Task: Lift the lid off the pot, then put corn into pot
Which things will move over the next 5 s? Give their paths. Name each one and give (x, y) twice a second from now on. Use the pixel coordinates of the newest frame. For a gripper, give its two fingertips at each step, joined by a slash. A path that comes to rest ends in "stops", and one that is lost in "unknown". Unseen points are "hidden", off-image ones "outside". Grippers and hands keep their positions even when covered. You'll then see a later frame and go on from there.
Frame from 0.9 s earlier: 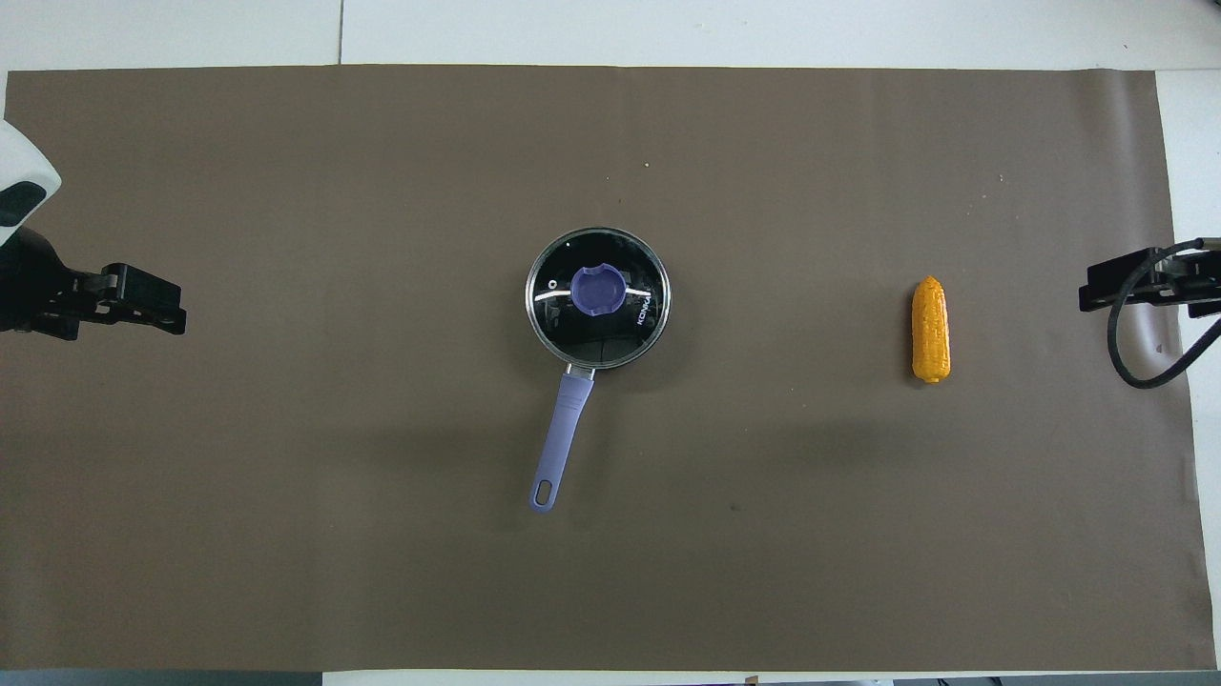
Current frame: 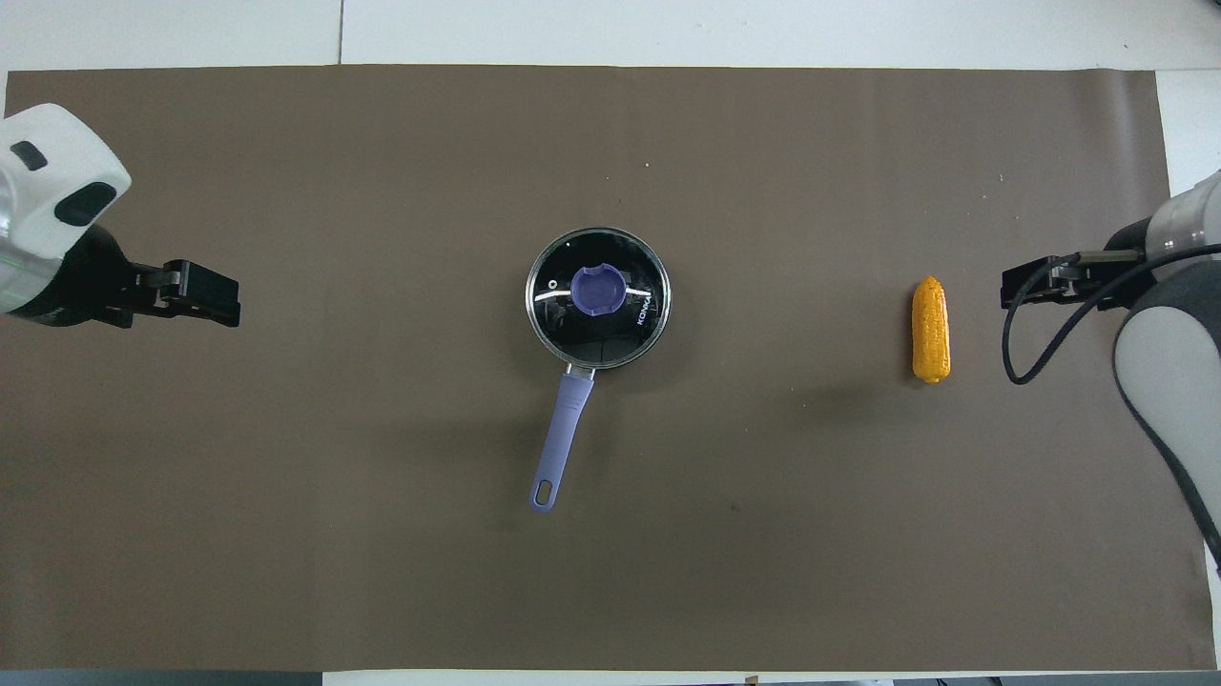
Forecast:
glass lid with purple knob: (597, 297) (597, 297) (597, 297) (597, 297) (597, 297) (597, 297) (596, 297) (549, 290) (334, 253) (203, 287) (196, 351)
yellow corn cob: (929, 330) (929, 330) (929, 330) (926, 330) (925, 329) (936, 318) (967, 301) (917, 277) (858, 263) hidden hidden
robot's left gripper: (233, 309)/(131, 311) (552, 296)/(464, 307) (634, 283)/(557, 292) (629, 276)/(553, 283) (632, 278)/(557, 285) (627, 285)/(572, 289) (626, 285)/(574, 290) (603, 277)/(546, 285) (344, 231)/(281, 239) (199, 273)/(144, 277) (201, 341)/(152, 342)
robot's right gripper: (1096, 300)/(1006, 299) (1002, 324)/(929, 323) (956, 340)/(888, 342) (949, 344)/(902, 345) (941, 344)/(914, 345) (954, 328)/(925, 329) (991, 320)/(960, 320) (932, 290)/(900, 294) (872, 280)/(841, 282) (674, 289)/(644, 287) (624, 303)/(595, 301)

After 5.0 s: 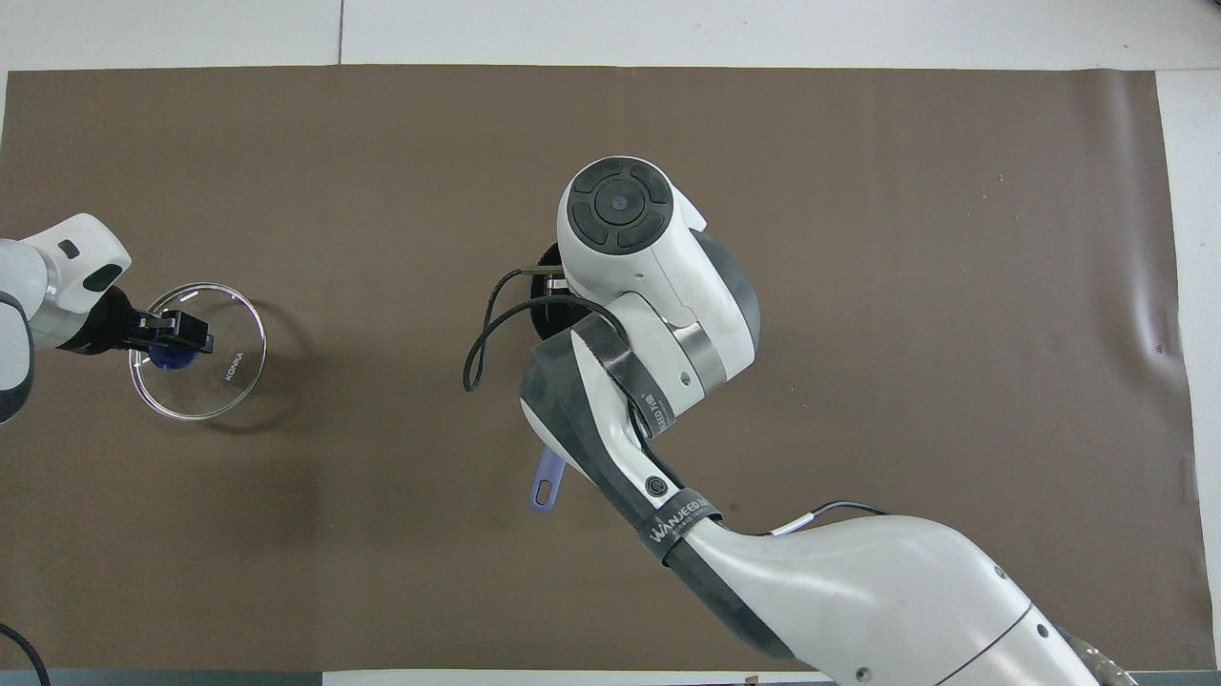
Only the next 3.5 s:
glass lid with purple knob: (196, 351) (218, 364) stops
robot's left gripper: (201, 341)/(152, 342) (221, 356)/(173, 356) (223, 353)/(159, 351) (200, 309)/(125, 302) (336, 270)/(251, 272) (325, 273)/(239, 277) (152, 326)/(47, 326) (143, 349)/(35, 349)
robot's right gripper: (624, 303)/(595, 301) (617, 321)/(580, 319) (684, 287)/(611, 281) (932, 260)/(840, 254) (1132, 297)/(1028, 288) outside/(1156, 318) (1211, 324)/(1105, 317) (1204, 316)/(1098, 312)

